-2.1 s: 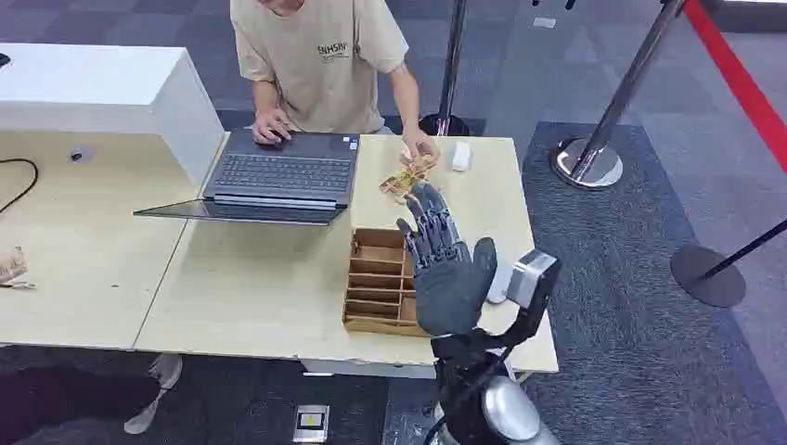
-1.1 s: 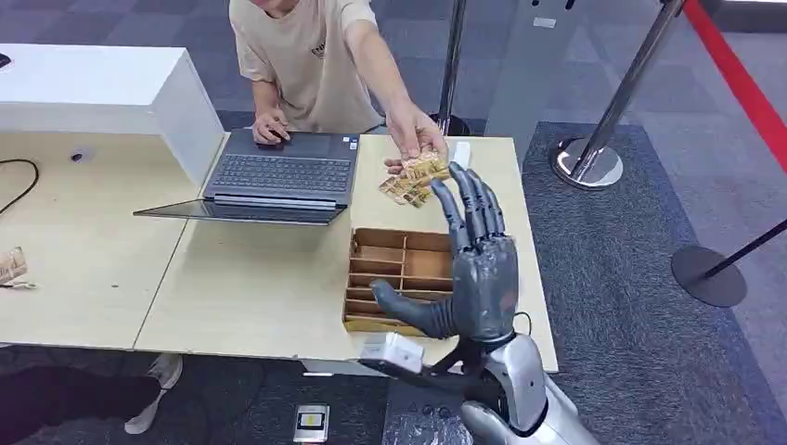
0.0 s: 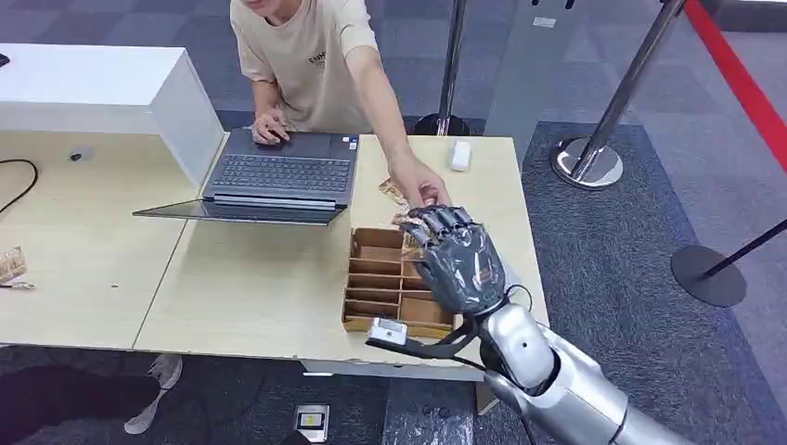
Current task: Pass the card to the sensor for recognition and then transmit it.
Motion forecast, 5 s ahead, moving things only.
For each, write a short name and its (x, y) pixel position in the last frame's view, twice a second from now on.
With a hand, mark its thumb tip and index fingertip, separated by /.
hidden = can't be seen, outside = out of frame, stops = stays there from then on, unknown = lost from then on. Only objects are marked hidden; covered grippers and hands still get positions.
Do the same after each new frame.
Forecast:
yellow printed card: (414, 240) (441, 245) (468, 250) (489, 254) hidden hidden (463, 205) (432, 175) hidden (386, 184) (396, 194)
five-fingered robot hand: (414, 262)/(401, 224) (440, 258)/(436, 224) (466, 255)/(471, 224) (488, 255)/(501, 228) (495, 267)/(507, 246) (490, 256)/(504, 236) (460, 201)/(474, 186) (423, 176)/(429, 150) (373, 192)/(358, 167) (379, 205)/(388, 137) (387, 242)/(410, 160)
human hand on the right: (417, 208)/(433, 211) (403, 200)/(417, 207) (389, 192)/(401, 202) (378, 186)/(389, 197) (379, 186)/(389, 193) (383, 185)/(391, 194) (401, 173)/(400, 192) (425, 149)/(392, 202) (375, 160)/(386, 181) (383, 172)/(390, 187) (384, 182)/(394, 195)

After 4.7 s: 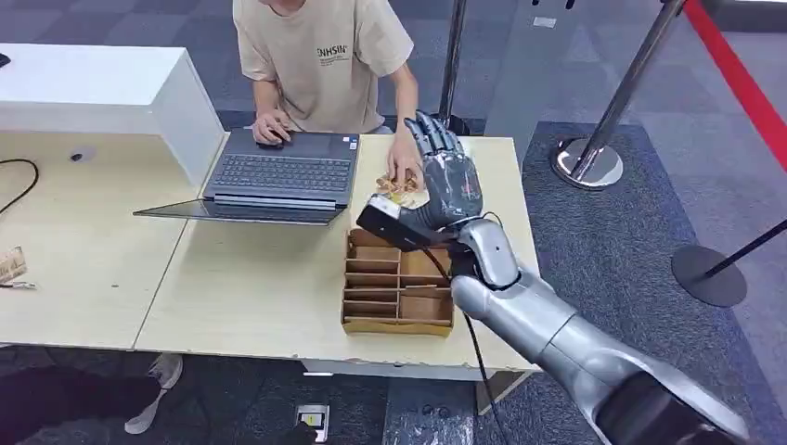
yellow printed card: (421, 288) hidden hidden (421, 288) (421, 288) (421, 288) (421, 288) (420, 286) (418, 282) (411, 250) (411, 187)
five-fingered robot hand: (381, 208)/(408, 120) (391, 264)/(412, 186) (399, 275)/(408, 225) (406, 283)/(406, 260) (414, 283)/(413, 272) (415, 295)/(419, 260) (413, 306)/(422, 243) (417, 301)/(422, 251) (426, 286)/(422, 273) (427, 245)/(419, 234) (430, 175)/(420, 165)
human hand on the right: (391, 177)/(400, 189) (379, 186)/(390, 199) (381, 184)/(391, 196) (385, 179)/(393, 192) (384, 172)/(394, 187) (375, 176)/(384, 190) (377, 176)/(384, 189) (378, 177)/(385, 188) (376, 177)/(384, 188) (375, 175)/(386, 188) (390, 159)/(397, 176)

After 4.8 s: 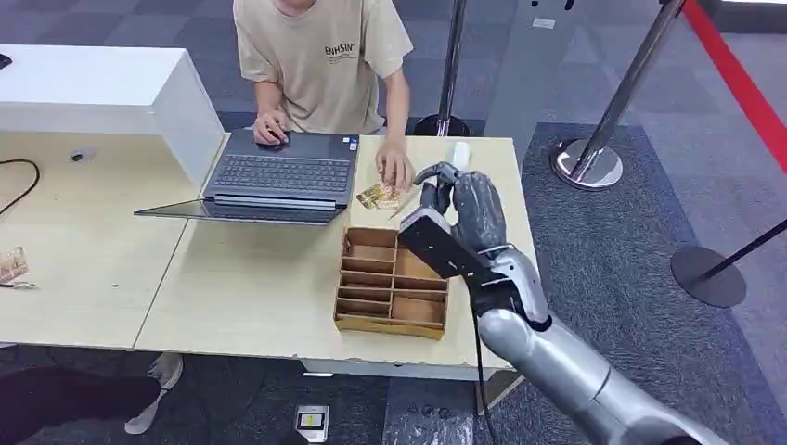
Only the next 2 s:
yellow printed card: (405, 202) (421, 164) (438, 127) (440, 128) (392, 176)
five-fingered robot hand: (428, 186)/(416, 179) (433, 159)/(427, 143) (438, 133)/(439, 107) (444, 140)/(454, 90) (453, 202)/(461, 168)
human hand on the right: (379, 171)/(389, 187) (406, 141)/(410, 160) (433, 112)/(430, 134) (435, 116)/(446, 135) (382, 171)/(396, 187)

